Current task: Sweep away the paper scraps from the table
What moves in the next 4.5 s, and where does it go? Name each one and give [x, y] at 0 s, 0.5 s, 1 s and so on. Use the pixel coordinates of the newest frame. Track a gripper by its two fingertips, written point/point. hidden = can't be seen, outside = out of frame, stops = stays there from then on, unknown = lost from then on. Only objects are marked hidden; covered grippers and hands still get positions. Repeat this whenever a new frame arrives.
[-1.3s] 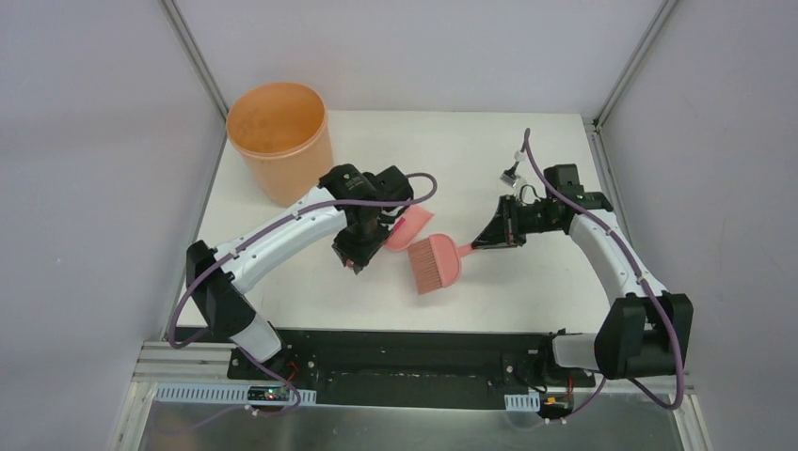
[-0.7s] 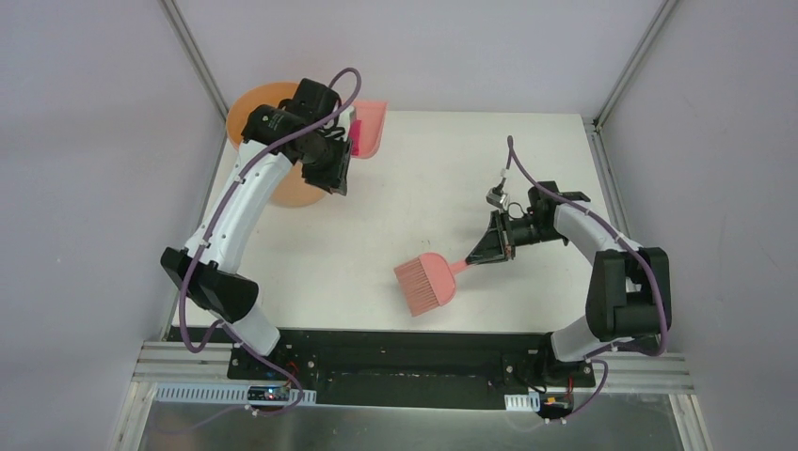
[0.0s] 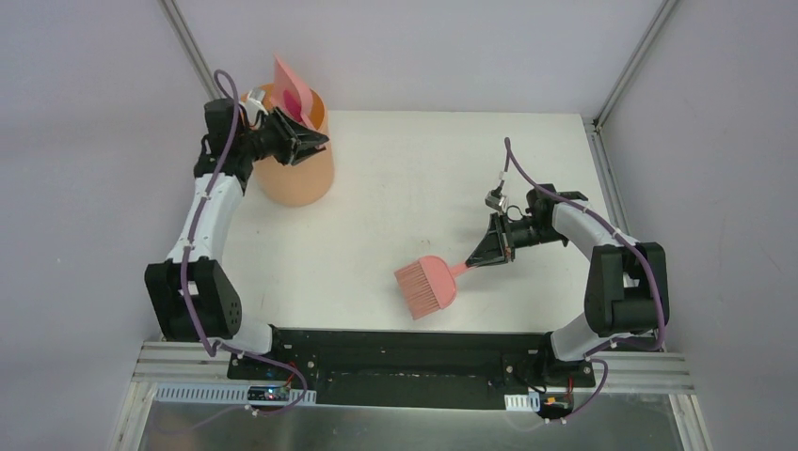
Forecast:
pink dustpan: [294, 96] [303, 89] [320, 82] [358, 135] [375, 191] [391, 246] stops
robot's left gripper: [325, 141]/[327, 135] [329, 119]/[328, 113] [350, 130]/[351, 125] [372, 222]/[378, 222] [357, 275]/[364, 279] [358, 279]/[365, 283] [357, 279]/[366, 285] [355, 254]/[367, 261] [338, 242]/[366, 257] [311, 232]/[348, 239]
robot's right gripper: [467, 263]/[467, 263] [467, 263]/[467, 263] [467, 263]/[467, 263] [475, 257]/[476, 257] [476, 261]/[477, 261] [476, 262]/[476, 262] [475, 263]/[476, 263] [477, 263]/[483, 267] [496, 242]/[520, 244] [512, 216]/[546, 217]

